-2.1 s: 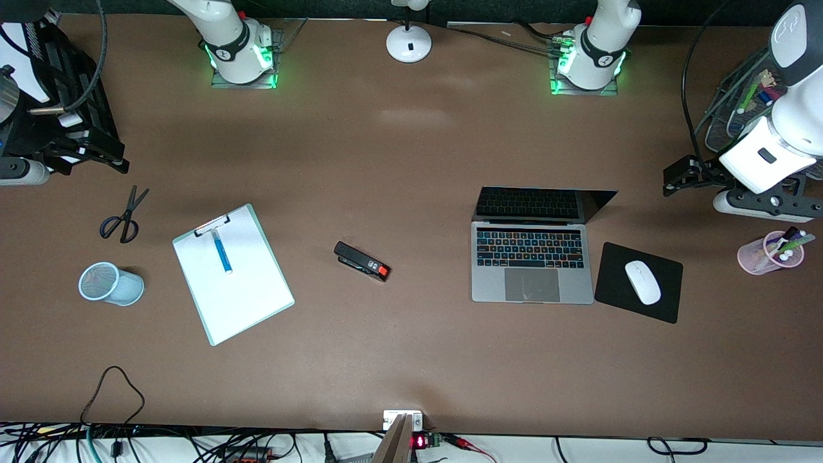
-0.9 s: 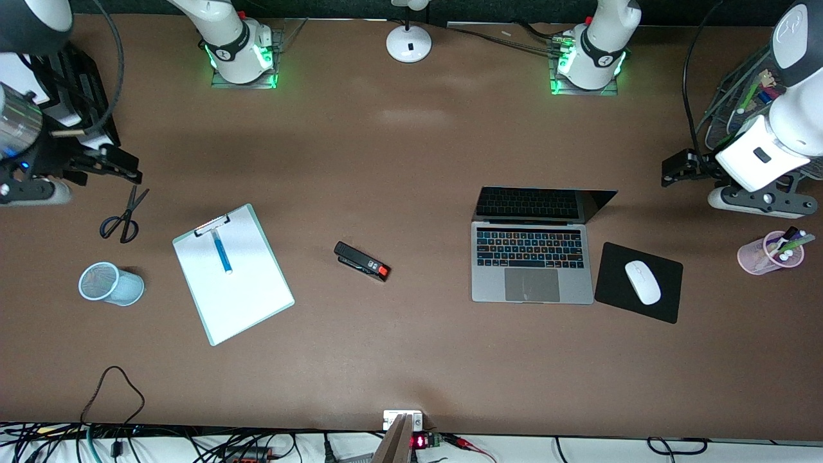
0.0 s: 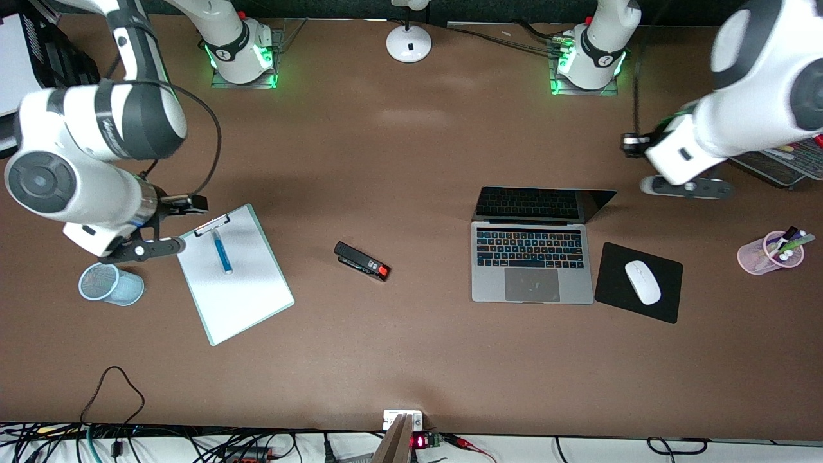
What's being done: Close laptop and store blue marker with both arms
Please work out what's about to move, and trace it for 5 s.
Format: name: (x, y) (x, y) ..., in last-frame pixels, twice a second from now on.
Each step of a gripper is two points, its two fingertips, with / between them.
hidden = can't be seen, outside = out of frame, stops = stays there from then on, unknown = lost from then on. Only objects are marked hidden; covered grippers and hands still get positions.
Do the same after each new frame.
silver laptop: (534, 244) (534, 244) (534, 244) (534, 244) (534, 244) (534, 250) (534, 255) (534, 260) stops
blue marker: (221, 251) (221, 251) (221, 251) (221, 251) (221, 251) (221, 251) (221, 251) (221, 252) (216, 254) (208, 257) (201, 260)
robot's left gripper: (628, 153)/(634, 153) (563, 152)/(569, 152) (551, 159)/(552, 159) (544, 173)/(545, 173) (544, 183)/(545, 183) (548, 197)/(549, 197) (549, 222)/(550, 222) (544, 249)/(544, 249) (542, 272)/(542, 272) (542, 287)/(543, 287) (539, 289)/(539, 289)
robot's right gripper: (153, 216)/(198, 210) (159, 235)/(202, 228) (165, 245)/(204, 235) (178, 250)/(214, 236) (191, 257)/(222, 241) (200, 260)/(224, 247) (209, 260)/(228, 249) (213, 260)/(227, 252) (217, 261)/(228, 254) (217, 266)/(223, 262) (200, 265)/(206, 261)

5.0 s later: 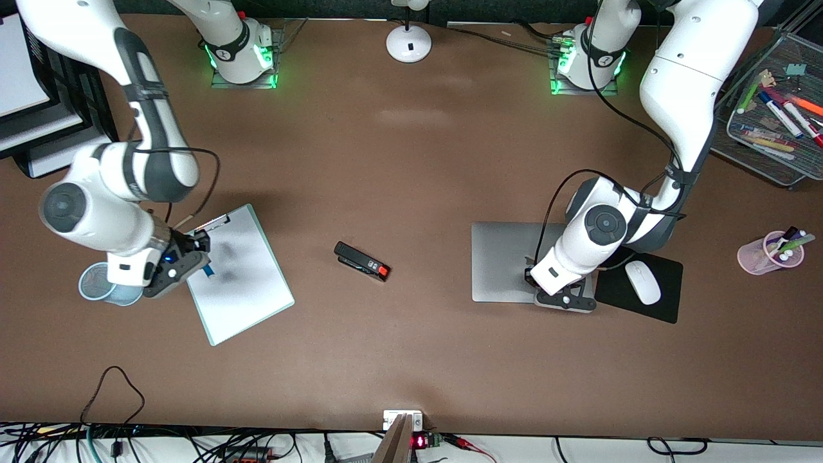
blue marker: (201, 260) (170, 252) (138, 238) (115, 237) (95, 244) (91, 254) (92, 266) (98, 277) (104, 287) stops
robot's left gripper: (539, 289)/(539, 289) (545, 285)/(547, 285) (560, 258)/(569, 259) (561, 228)/(595, 231) (570, 189)/(616, 193) (598, 177)/(645, 183) (629, 168)/(677, 177) (662, 164)/(713, 172) (670, 171)/(721, 178) (683, 175)/(736, 178) (682, 175)/(736, 177)
robot's right gripper: (199, 265)/(206, 261) (174, 254)/(179, 248) (144, 240)/(146, 233) (126, 243)/(129, 235) (105, 250)/(108, 243) (87, 262)/(91, 255) (95, 271)/(99, 264) (105, 273)/(109, 266) (98, 278)/(108, 260) (83, 287)/(103, 250) (77, 285)/(95, 246)

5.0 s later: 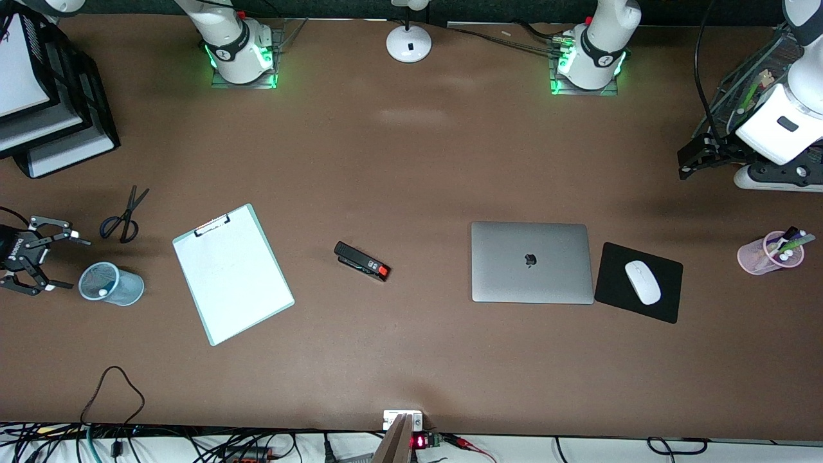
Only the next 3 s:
robot's left gripper: (682, 175)/(735, 177) (664, 177)/(717, 181) (664, 177)/(717, 181) (672, 176)/(726, 180) (682, 175)/(736, 178) stops
robot's right gripper: (77, 285)/(94, 245) (71, 265)/(90, 226) (84, 232)/(116, 204) (98, 202)/(139, 189) (79, 170)/(125, 167) (88, 154)/(136, 153) (76, 157)/(125, 157)

